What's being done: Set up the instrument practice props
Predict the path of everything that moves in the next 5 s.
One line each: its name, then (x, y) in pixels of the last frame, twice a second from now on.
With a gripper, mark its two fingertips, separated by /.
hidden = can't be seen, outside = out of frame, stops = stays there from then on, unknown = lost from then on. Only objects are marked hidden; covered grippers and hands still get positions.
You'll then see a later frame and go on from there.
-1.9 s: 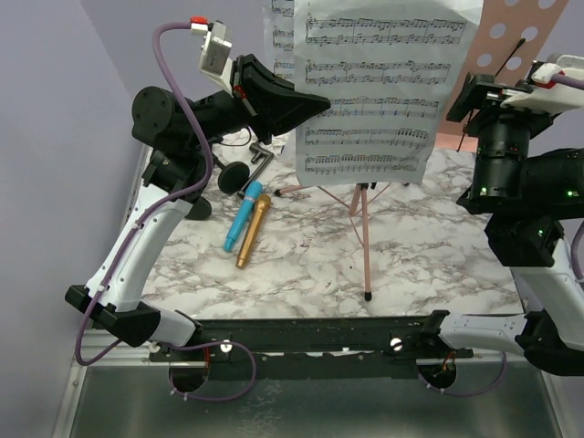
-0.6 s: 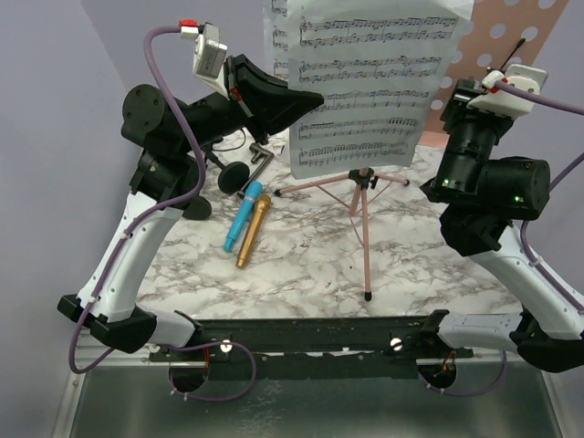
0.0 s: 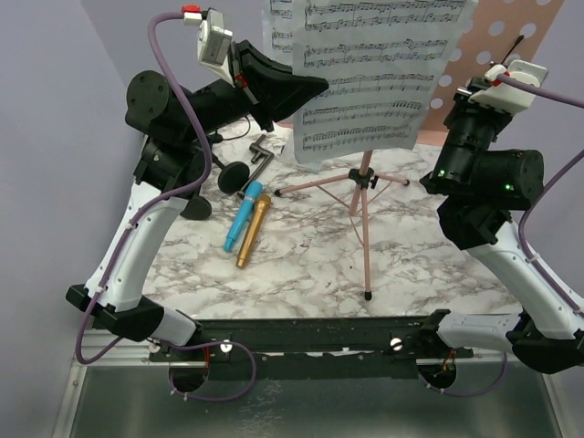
sheet music page: (375, 68) (394, 63) (410, 59) (428, 59) (446, 62) (457, 65) (461, 65) stops
robot's left gripper: (325, 78)/(325, 78) (343, 60)/(343, 60) (360, 47)/(360, 47) (382, 51)/(382, 51) (403, 56)/(403, 56) (411, 58)/(411, 58) (415, 59)/(415, 59) (408, 47)/(415, 60) (382, 53)/(397, 84) (321, 181)/(331, 211) (274, 245)/(297, 249)
robot's right gripper: (482, 75)/(490, 77) (486, 77)/(488, 78) (486, 81)/(488, 81) (483, 84)/(485, 85) (481, 84)/(483, 84) (478, 84)/(480, 84) (477, 84)/(479, 84) (465, 85)/(484, 88) (449, 104)/(495, 100) (370, 224)/(394, 188) (336, 273)/(356, 259)

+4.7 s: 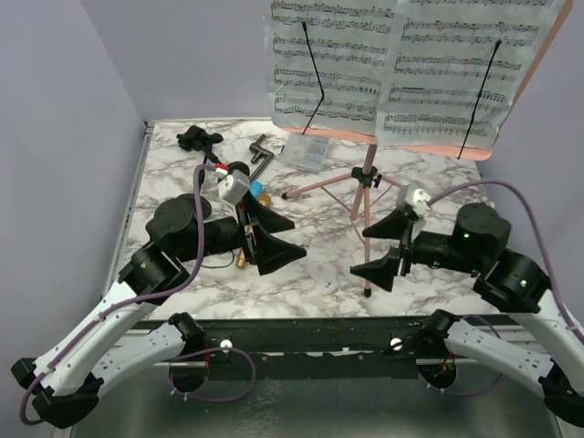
sheet music page: (462, 65) (462, 65) (462, 65) (462, 65) (462, 65) (462, 65) (464, 64) (486, 71) (506, 62) (513, 56) (515, 55)
sheet music page: (330, 59) (330, 59) (330, 59) (330, 59) (330, 59) (331, 59) (332, 58) (364, 46) (401, 36) (414, 30) (417, 28)
pink tripod music stand: (398, 132) (398, 132) (398, 132) (398, 132) (398, 132) (398, 132) (399, 130) (420, 125) (444, 113) (453, 108) (454, 107)
clear plastic box: (305, 151) (305, 151) (305, 151) (305, 151) (305, 151) (305, 150) (307, 150) (310, 143) (310, 137) stops
robot's left gripper: (296, 224)/(308, 248) (269, 249)/(294, 246) (279, 247)/(302, 241) (285, 249)/(307, 242) (287, 247)/(308, 239) (299, 227)/(308, 222) (313, 195)/(316, 193) (333, 180)/(335, 177) (360, 163)/(362, 160) (362, 163)/(366, 159) (327, 162)/(336, 151)
robot's right gripper: (350, 267)/(362, 232) (341, 261)/(365, 259) (339, 256)/(363, 257) (351, 243)/(373, 245) (352, 230)/(368, 230) (355, 235)/(364, 234) (358, 235)/(363, 235) (368, 225)/(373, 226) (385, 209)/(390, 211) (392, 201)/(397, 203) (382, 204)/(404, 212)

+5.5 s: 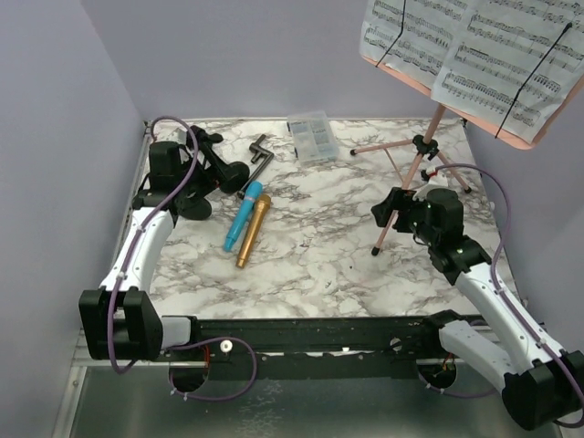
black ring-clip microphone stand: (219, 162) (219, 162) (214, 164) (203, 128) (257, 148) (319, 202) (330, 207) (337, 209) (346, 212) (332, 224) (327, 240)
robot's left gripper: (214, 186)/(236, 171) (212, 172)/(219, 147) (218, 171)/(223, 152) (206, 154)/(209, 150) (284, 148)/(289, 148) (323, 209)/(327, 214) (334, 214)/(338, 219) (337, 217)/(341, 222) (318, 198)/(344, 219) (245, 234)/(271, 225) (237, 244)/(263, 235)
robot's right gripper: (373, 208)/(399, 211) (364, 221)/(386, 219) (365, 221)/(387, 219) (366, 220)/(389, 219) (360, 222)/(381, 219) (367, 216)/(376, 205) (349, 190)/(358, 187) (327, 185)/(337, 183) (334, 190)/(342, 186) (314, 208)/(319, 202) (311, 230)/(315, 223)

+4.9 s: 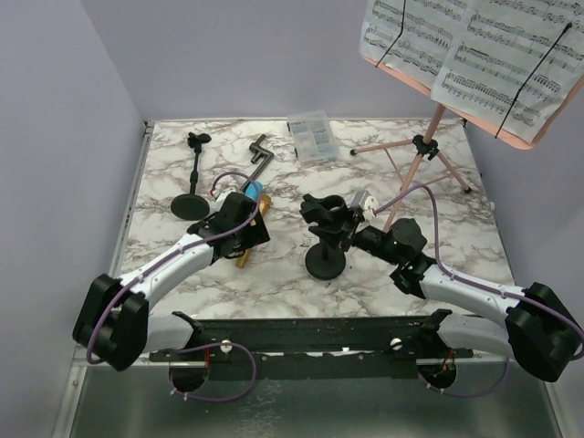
black ring-clip microphone stand: (326, 238) (330, 247) stops
gold microphone: (254, 230) (254, 228) (256, 229) (260, 174) (305, 153) (368, 198) (391, 187) (378, 181) (359, 180) (353, 186) (350, 193)
robot's left gripper: (239, 245)/(265, 236) (244, 245)/(258, 242) (252, 243)/(263, 241) (255, 191)/(266, 190) (291, 176)/(295, 184) (342, 225)/(343, 235) (329, 209)/(342, 240) (317, 203)/(327, 240) (324, 207)/(329, 242) (331, 208)/(333, 243) (335, 214)/(336, 244)
robot's right gripper: (310, 226)/(314, 219) (316, 235)/(320, 228) (323, 240)/(340, 216) (351, 249)/(372, 239) (352, 234)/(361, 216) (354, 199)/(356, 188) (380, 183)/(384, 174) (359, 168)/(368, 157) (348, 179)/(357, 168) (340, 182)/(349, 170) (337, 198)/(344, 185)

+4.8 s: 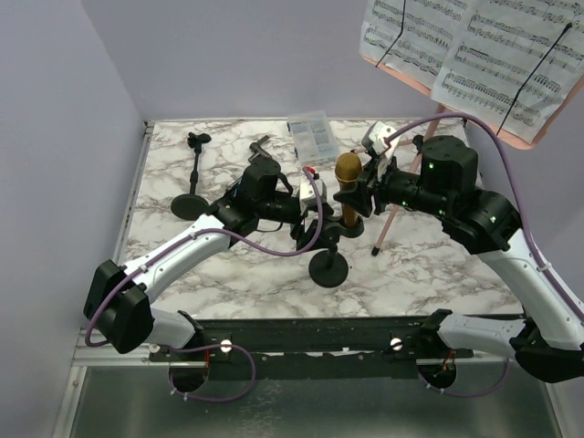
black ring-clip microphone stand: (332, 250) (333, 251) (334, 252) (333, 253) (331, 256) (331, 257) (332, 259) (333, 255) (350, 202) (361, 168) (361, 170)
gold microphone: (349, 192) (350, 196) (350, 203) (348, 216) (348, 222) (348, 222) (348, 226) (349, 220) (360, 173) (368, 144) (371, 141)
robot's left gripper: (334, 214)/(335, 245) (335, 215)/(336, 243) (335, 223)/(336, 233) (335, 219)/(336, 238) (335, 216)/(337, 242) (338, 225)/(338, 242) (340, 230)/(340, 248) (322, 208)/(328, 242) (253, 160)/(287, 172) (241, 157)/(277, 164) (243, 158)/(278, 165)
robot's right gripper: (336, 194)/(343, 181) (337, 199)/(344, 185) (337, 203)/(343, 190) (336, 217)/(343, 205) (334, 223)/(351, 193) (331, 228)/(349, 199) (331, 230)/(345, 207) (332, 218)/(340, 206) (350, 152)/(366, 147) (366, 112)/(382, 114) (360, 111)/(391, 117)

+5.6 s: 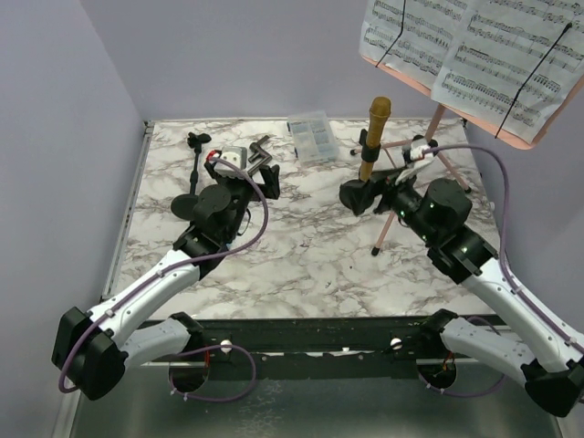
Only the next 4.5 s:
black clamp microphone stand: (193, 181) (193, 181) (195, 180) (199, 179) (203, 175) (212, 155) (250, 141) (300, 182) (337, 218) (334, 239)
robot's left gripper: (242, 161)/(276, 165) (193, 169)/(220, 151) (178, 224)/(187, 199) (186, 223)/(193, 195) (195, 219)/(200, 198) (189, 197)/(190, 192) (243, 185)/(244, 182) (298, 230)/(299, 229) (312, 243)/(315, 237) (253, 213)/(273, 196)
robot's right gripper: (340, 186)/(369, 173) (320, 238)/(338, 224) (330, 237)/(349, 223) (328, 238)/(347, 226) (324, 238)/(344, 227) (324, 238)/(344, 227) (324, 235)/(338, 220) (330, 220)/(338, 195) (339, 192)/(340, 191) (328, 218)/(329, 216)

